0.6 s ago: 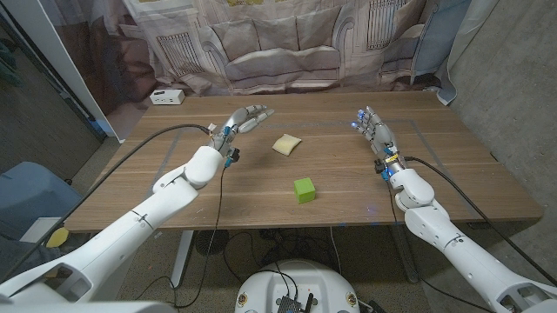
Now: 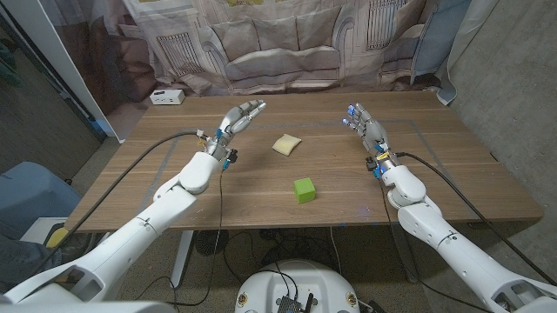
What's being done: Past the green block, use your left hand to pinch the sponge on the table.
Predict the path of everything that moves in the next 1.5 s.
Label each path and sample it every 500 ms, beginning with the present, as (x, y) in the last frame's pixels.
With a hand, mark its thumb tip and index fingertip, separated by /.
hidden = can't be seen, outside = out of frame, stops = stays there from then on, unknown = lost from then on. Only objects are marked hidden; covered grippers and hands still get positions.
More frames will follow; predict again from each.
left robot hand: (250, 116)/(263, 101) (244, 117)/(255, 101) (239, 120)/(245, 102) (232, 123)/(235, 104)

